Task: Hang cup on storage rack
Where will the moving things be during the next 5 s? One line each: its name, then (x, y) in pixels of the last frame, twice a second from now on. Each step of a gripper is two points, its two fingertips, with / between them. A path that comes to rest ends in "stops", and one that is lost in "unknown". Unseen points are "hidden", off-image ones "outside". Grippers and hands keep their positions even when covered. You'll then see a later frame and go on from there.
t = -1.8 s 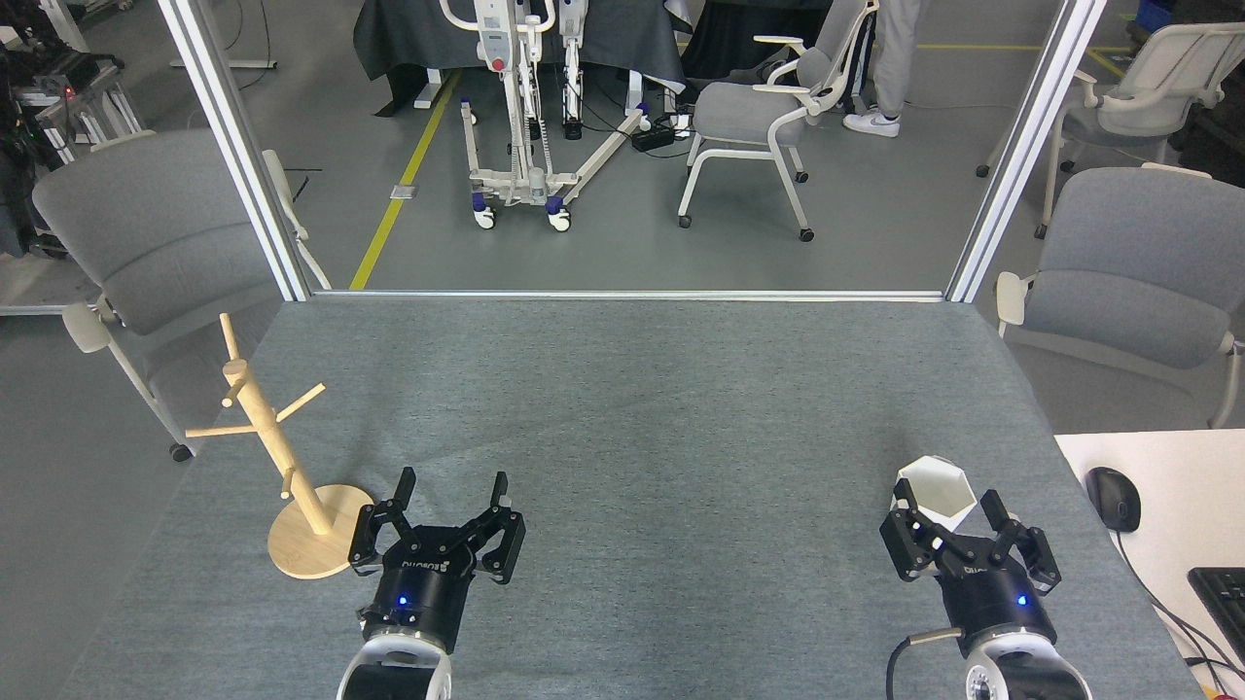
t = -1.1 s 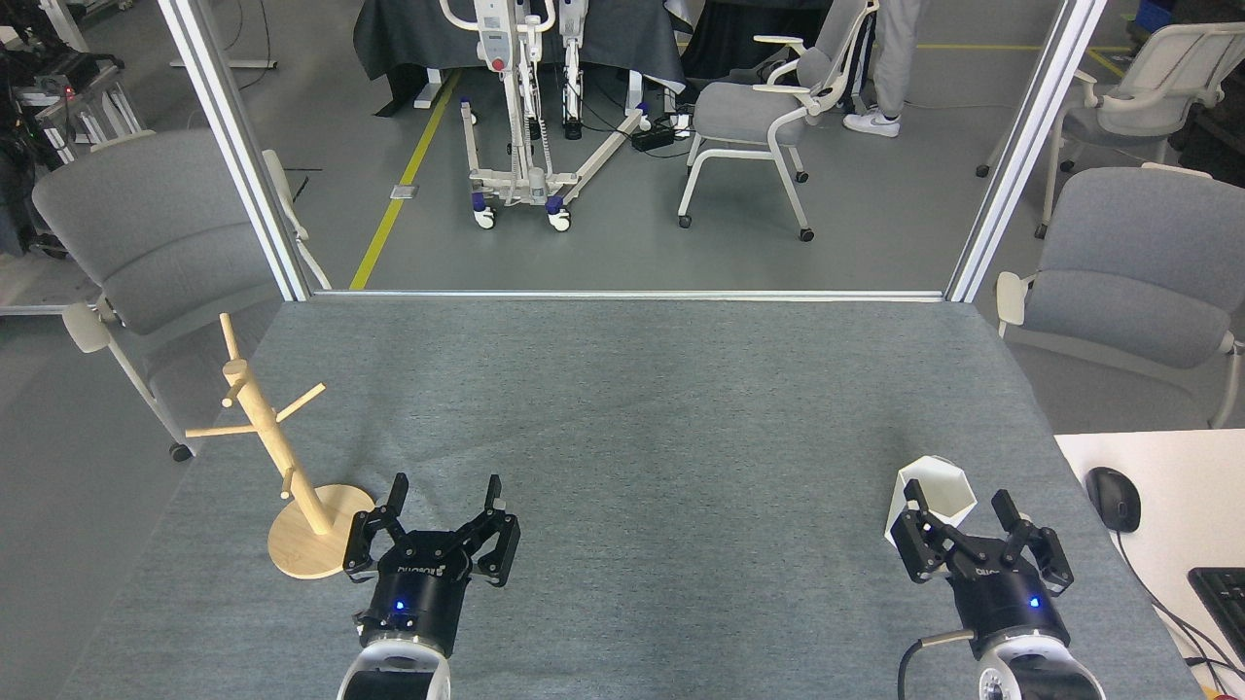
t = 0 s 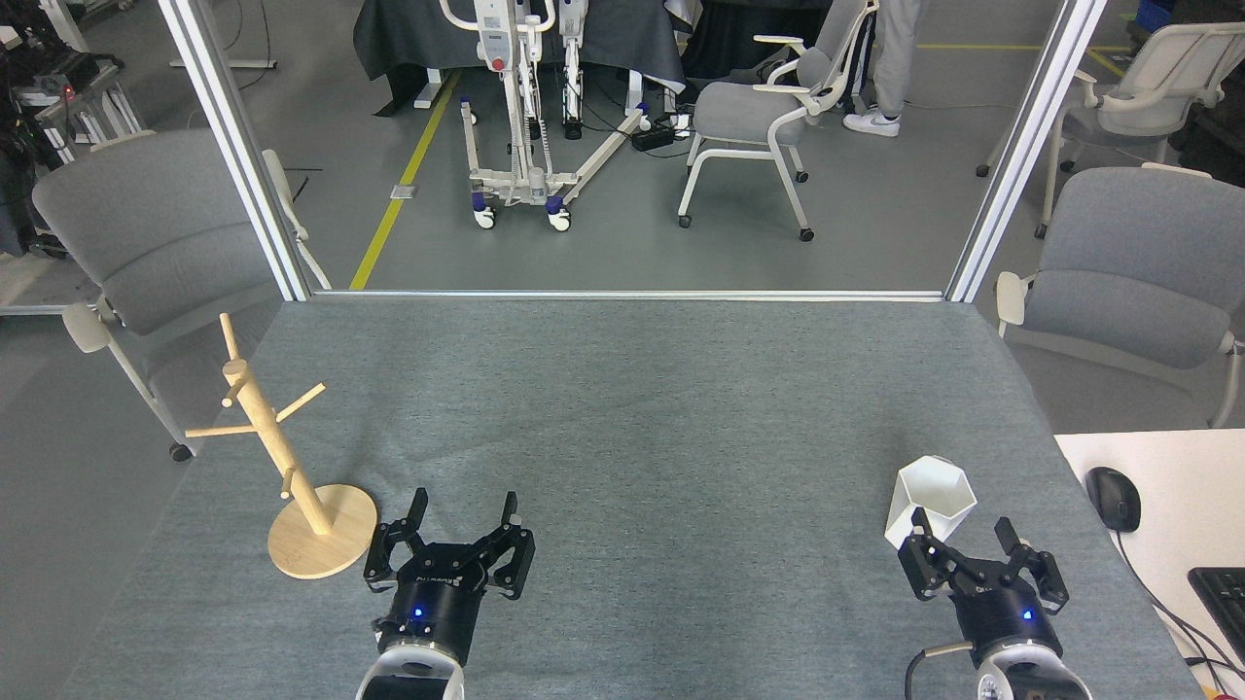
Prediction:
white hexagonal cup: (930, 506) (930, 506) (930, 506) (930, 506) (930, 506) (930, 506) (930, 506) (928, 496) (944, 438) (910, 364) (764, 394)
robot's left gripper: (414, 486)/(497, 486) (417, 491)/(499, 491) (418, 495)/(500, 495) (421, 499)/(502, 500) (421, 500)/(502, 500) (420, 502)/(501, 502) (421, 505)/(501, 505) (421, 507)/(502, 507) (420, 507)/(501, 507) (418, 505)/(499, 505) (460, 486)/(542, 513)
robot's right gripper: (994, 524)/(917, 518) (972, 511)/(898, 509) (974, 515)/(900, 512) (971, 511)/(898, 507) (970, 486)/(899, 481) (965, 481)/(894, 477) (955, 486)/(885, 483) (931, 484)/(895, 483) (955, 412)/(918, 410) (932, 336)/(890, 331) (774, 386)/(727, 382)

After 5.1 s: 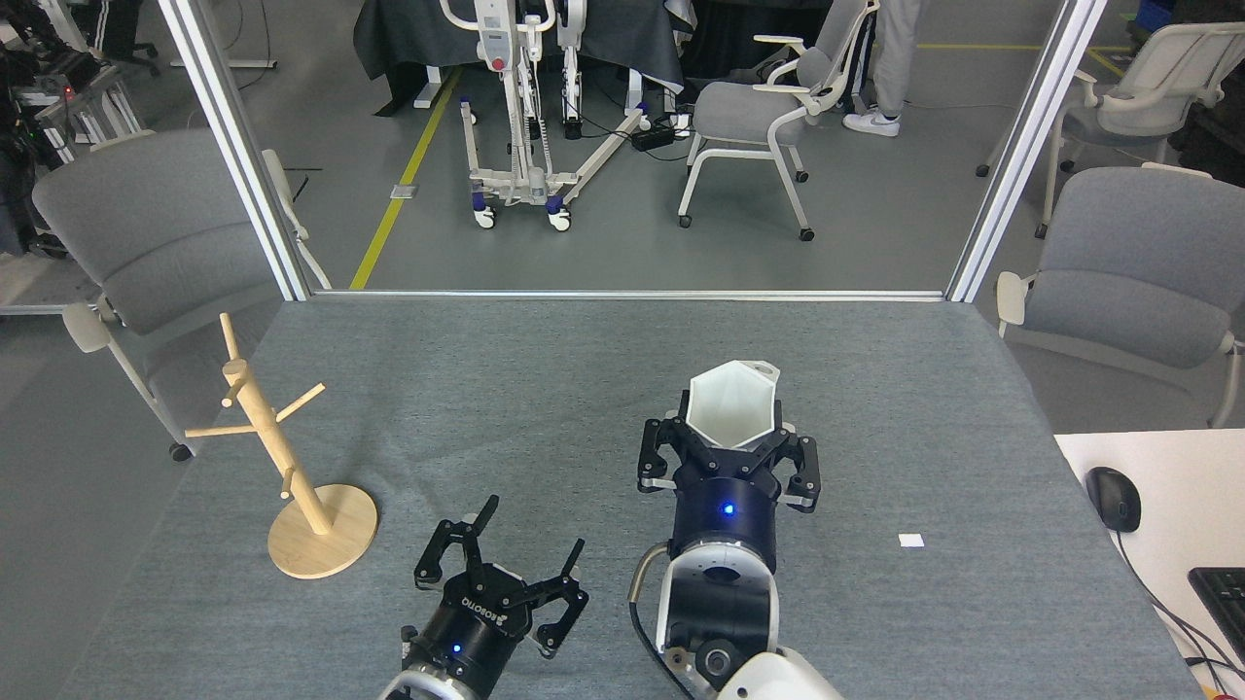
white hexagonal cup: (733, 412) (678, 455) (652, 482) (648, 496) (648, 510) (648, 513) (634, 541) (465, 610) (169, 601) (138, 507) (166, 469)
robot's left gripper: (496, 491)/(575, 529) (582, 478)/(645, 540) (634, 477)/(691, 542) (678, 503)/(678, 503) (674, 513)/(674, 513) (670, 513)/(670, 513) (664, 536)/(664, 536) (504, 610)/(504, 610) (182, 589)/(182, 589) (103, 473)/(103, 473) (163, 455)/(163, 455)
robot's right gripper: (750, 405)/(703, 402) (699, 445)/(653, 443) (673, 473)/(627, 474) (663, 499)/(620, 499) (677, 516)/(587, 516) (665, 474)/(572, 478) (720, 409)/(623, 406) (943, 423)/(859, 423) (952, 501)/(866, 503) (965, 506)/(878, 504) (963, 501)/(877, 499)

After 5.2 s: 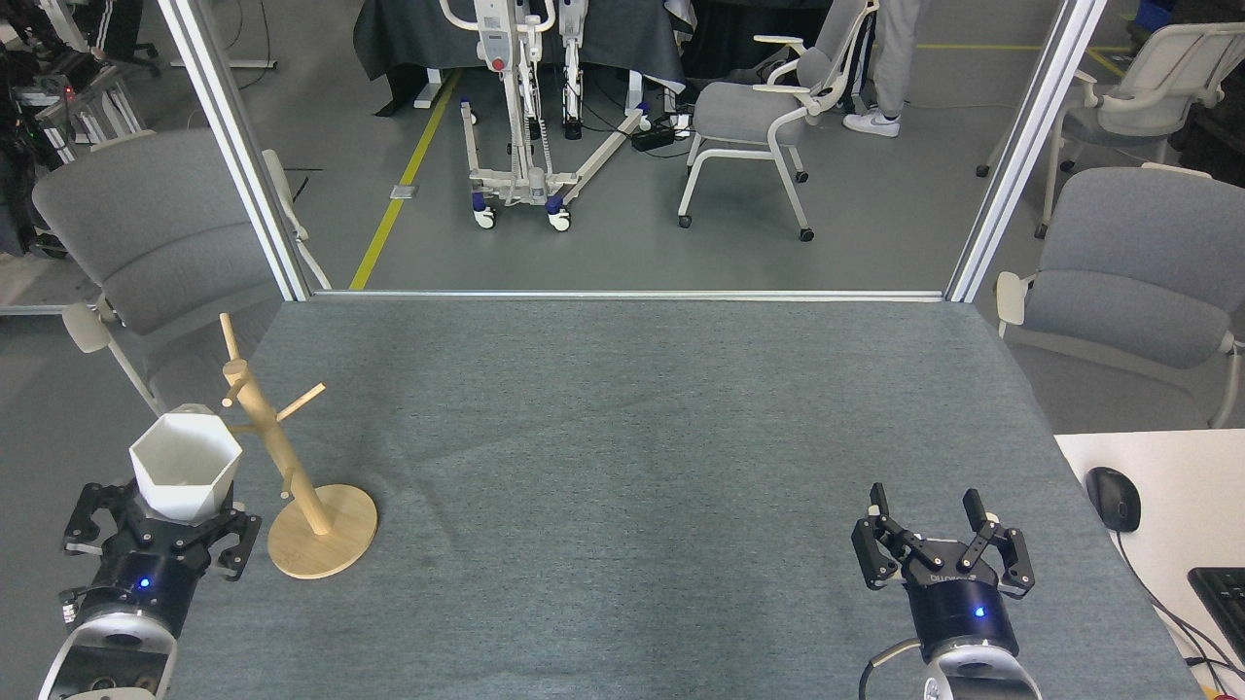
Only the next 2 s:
white hexagonal cup: (187, 469) (215, 476) (233, 481) stops
robot's left gripper: (183, 456)/(183, 456) (155, 465)/(247, 485) (182, 537)/(270, 557) (347, 532)/(430, 542) (410, 431)/(494, 438)
robot's right gripper: (963, 494)/(877, 493) (962, 488)/(876, 487) (967, 480)/(882, 480) (952, 474)/(868, 472) (935, 478)/(852, 473)

